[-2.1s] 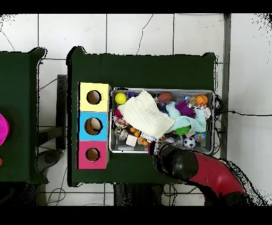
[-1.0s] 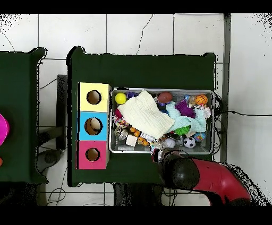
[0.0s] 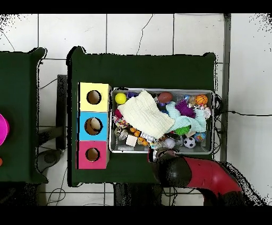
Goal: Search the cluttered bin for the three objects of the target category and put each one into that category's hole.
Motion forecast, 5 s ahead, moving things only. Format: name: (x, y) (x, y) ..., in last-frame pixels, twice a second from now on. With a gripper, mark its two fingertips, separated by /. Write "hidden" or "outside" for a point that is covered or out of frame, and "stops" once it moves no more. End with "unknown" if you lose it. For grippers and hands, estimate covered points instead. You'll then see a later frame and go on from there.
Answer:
gripper: (156, 149)/(165, 149) (147, 149)/(156, 148) (143, 149)/(151, 148) (148, 145)/(156, 144) (154, 141)/(162, 140) (154, 140)/(162, 140) (153, 142)/(161, 142) (148, 151)/(156, 150) (143, 149)/(151, 149) stops

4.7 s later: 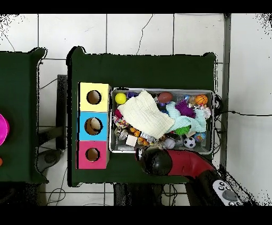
crumpled clear plastic bottle: (156, 145) (156, 145) (156, 145) (156, 145) (156, 145) (156, 147) (156, 149) (156, 152) (155, 157) (150, 160) (146, 160)
gripper: (143, 150)/(151, 150) (144, 150)/(152, 149) (146, 150)/(154, 149) (153, 150)/(161, 150) (156, 150)/(164, 150) (156, 152)/(165, 152) (155, 156)/(163, 155) (155, 156)/(163, 155) (152, 162)/(160, 161) (150, 165)/(158, 163) (149, 165)/(157, 163)

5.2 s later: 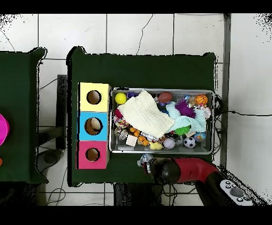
gripper: (149, 165)/(156, 163) (149, 163)/(156, 161) (146, 164)/(153, 161) (143, 166)/(150, 164) (144, 167)/(152, 165) (143, 168)/(151, 166) (139, 171)/(147, 169) (139, 174)/(146, 172) (139, 177)/(146, 174) (138, 178)/(145, 176) (137, 181)/(144, 180)

